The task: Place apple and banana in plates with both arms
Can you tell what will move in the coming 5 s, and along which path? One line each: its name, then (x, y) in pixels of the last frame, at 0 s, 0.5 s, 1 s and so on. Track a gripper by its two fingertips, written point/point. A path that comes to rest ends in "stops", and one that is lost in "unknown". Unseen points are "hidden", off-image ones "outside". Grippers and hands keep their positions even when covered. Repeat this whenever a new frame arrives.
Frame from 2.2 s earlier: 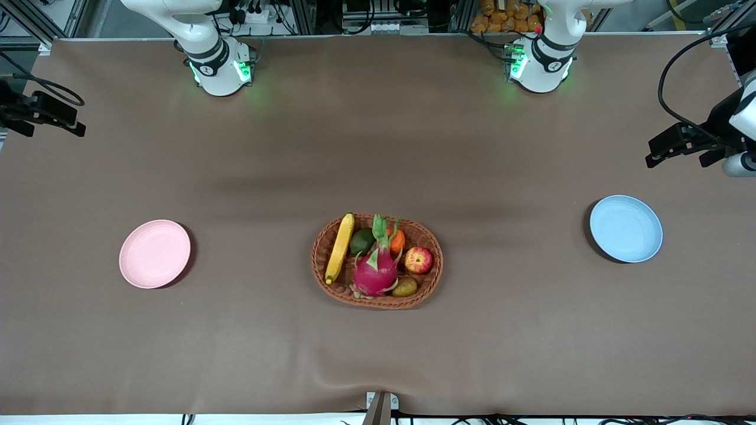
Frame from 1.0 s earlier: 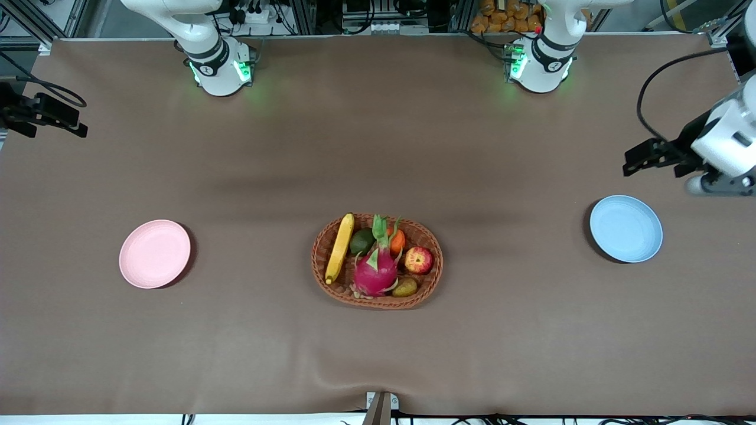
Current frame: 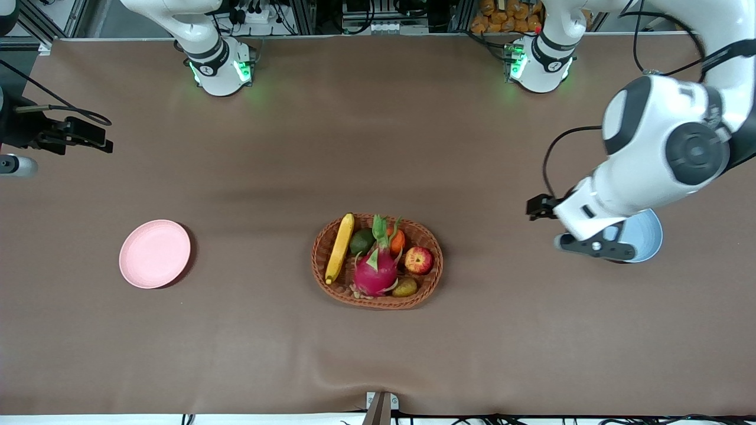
robot's left gripper: (533, 217)/(574, 224) (475, 235)/(513, 242) (432, 243)/(468, 250) (411, 255)/(445, 263) (401, 256)/(433, 265) (405, 259)/(438, 268) (406, 253)/(438, 262) (409, 250)/(441, 259) (406, 249)/(437, 259) (400, 252)/(431, 262) (401, 256)/(432, 266)
robot's right gripper: (66, 150)/(110, 148) (70, 152)/(114, 149) (73, 154)/(117, 151) (97, 164)/(136, 162) (115, 168)/(151, 165) (121, 170)/(156, 167) stops

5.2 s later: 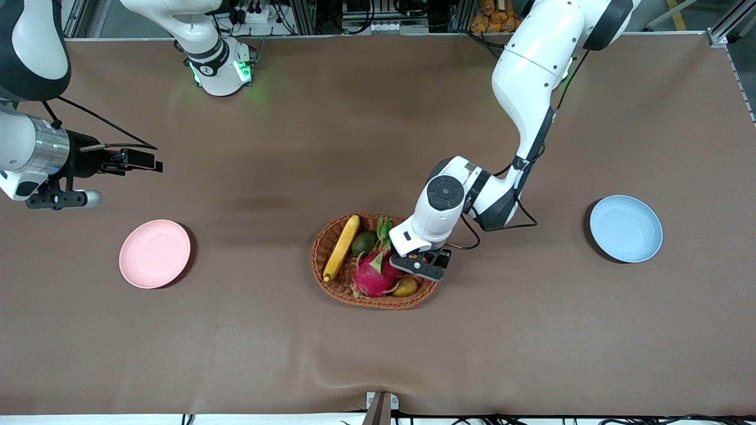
red apple: hidden hidden hidden (550, 269) (570, 259) (602, 243) (634, 228) stops
robot's left gripper: (402, 256)/(431, 266) (405, 259)/(429, 268) (419, 249)/(446, 257) (503, 260)/(534, 268) (571, 261)/(602, 269) (613, 236)/(642, 245) (626, 224)/(653, 232) (623, 220)/(648, 228) (622, 223)/(647, 232) (621, 220)/(651, 230) (621, 225)/(654, 238)
robot's right gripper: (125, 170)/(160, 167) (125, 170)/(160, 167) (132, 170)/(168, 165) (171, 178)/(208, 172) (246, 193)/(282, 193) (306, 198)/(340, 204) (325, 215)/(356, 223) (337, 214)/(367, 222) (342, 218)/(363, 223) (345, 220)/(358, 224) (343, 222)/(355, 225)

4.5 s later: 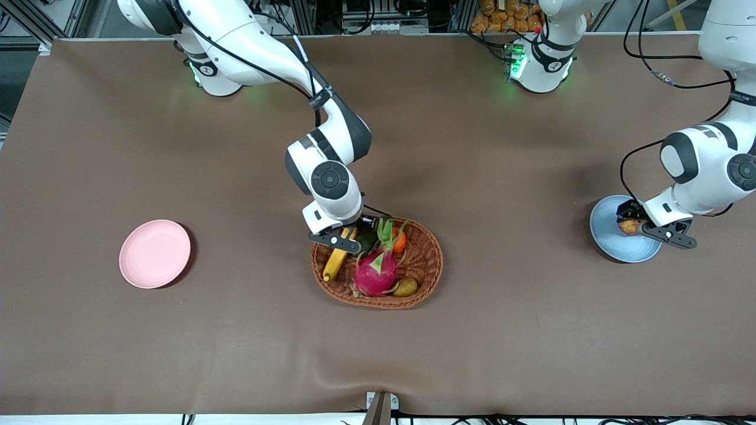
yellow banana: (341, 248) (339, 252) (304, 264) (238, 271) (203, 269) (178, 269) (163, 266) (157, 262) (142, 263) (154, 259) (155, 256)
robot's left gripper: (622, 221)/(650, 230) (620, 224)/(652, 237) (643, 235)/(681, 250) (653, 232)/(694, 250) (646, 200)/(694, 217) (666, 148)/(719, 161) (679, 107)/(733, 117) (680, 139)/(735, 142) (686, 150)/(741, 150) (658, 154)/(711, 154) (658, 154)/(711, 154)
robot's right gripper: (344, 220)/(359, 224) (343, 223)/(355, 226) (309, 229)/(322, 233) (240, 235)/(255, 238) (198, 231)/(213, 234) (176, 235)/(190, 237) (161, 231)/(174, 233) (156, 231)/(169, 233) (137, 233)/(150, 234) (136, 232)/(169, 231) (99, 197)/(140, 193)

